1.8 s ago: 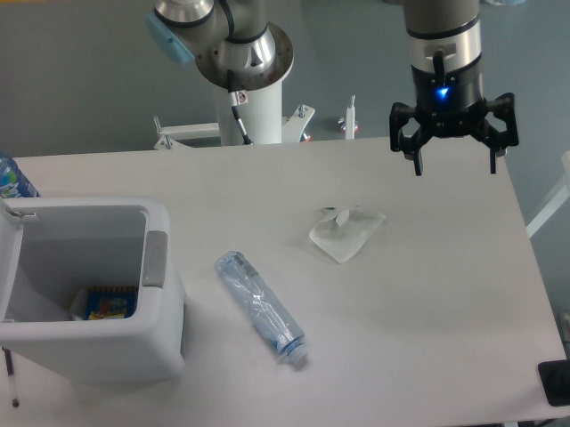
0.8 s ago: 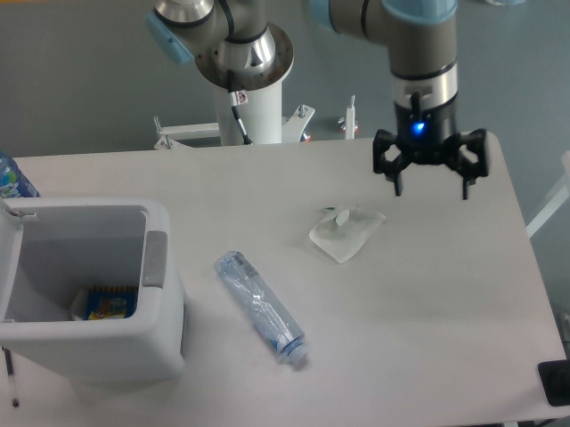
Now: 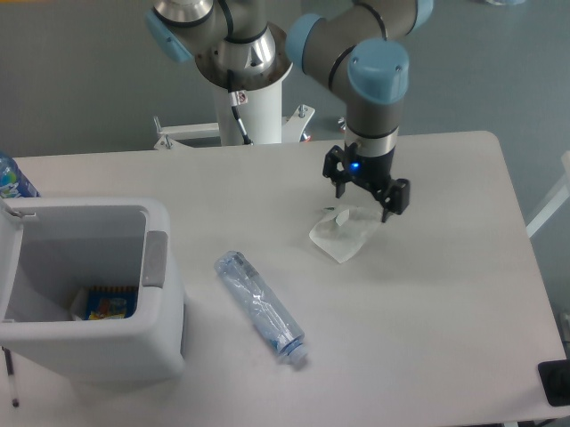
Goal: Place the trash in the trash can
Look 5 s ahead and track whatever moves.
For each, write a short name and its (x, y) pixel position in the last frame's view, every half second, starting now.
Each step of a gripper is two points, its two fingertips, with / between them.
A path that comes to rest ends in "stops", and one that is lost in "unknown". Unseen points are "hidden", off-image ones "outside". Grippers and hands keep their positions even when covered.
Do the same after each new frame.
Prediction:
white plastic wrapper: (345, 233) (345, 233) (344, 234) (358, 242) (372, 251) (366, 248) (309, 235) (225, 241) (142, 264) (94, 274) (85, 279)
gripper: (384, 218)/(342, 195) (344, 226)/(312, 197) (326, 218)/(325, 217) (338, 222)/(338, 222) (354, 233)/(354, 233) (360, 233)/(360, 233) (302, 205)/(302, 205) (196, 207)/(196, 207) (95, 252)/(95, 252) (70, 255)/(70, 255) (77, 262)/(35, 239)

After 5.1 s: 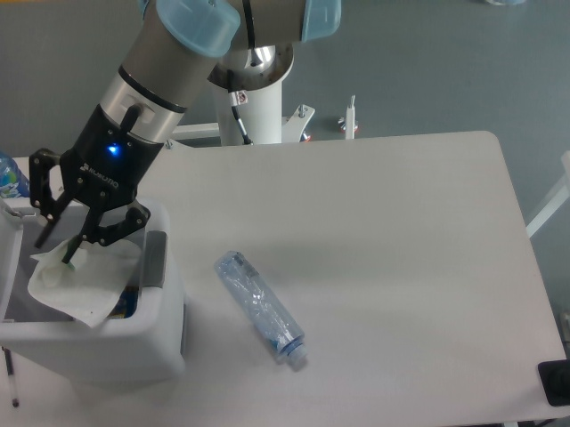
white plastic wrapper: (84, 280) (110, 294) stops
gripper: (84, 264)/(27, 233) (130, 268)/(58, 236) (283, 266)/(207, 262) (358, 282)/(291, 292) (335, 305)/(282, 317) (312, 313)/(262, 324) (307, 317)/(259, 327) (302, 318)/(255, 330) (300, 317)/(256, 328) (297, 316)/(261, 326) (298, 316)/(262, 326)

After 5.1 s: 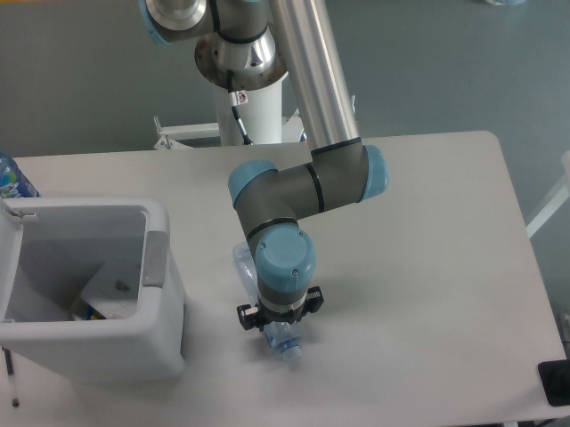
clear plastic bottle: (267, 302) (269, 301) (269, 301) (295, 309) (310, 321) (289, 304) (208, 279) (105, 279) (86, 276) (107, 270) (110, 266)
gripper: (298, 317)/(262, 326) (296, 317)/(264, 325) (295, 317)/(265, 325) (323, 320)/(290, 329) (353, 345)/(313, 351) (336, 315)/(283, 307) (247, 297)/(191, 279) (120, 306)/(66, 283) (79, 307)/(31, 278) (107, 308)/(36, 265) (266, 285)/(180, 258)

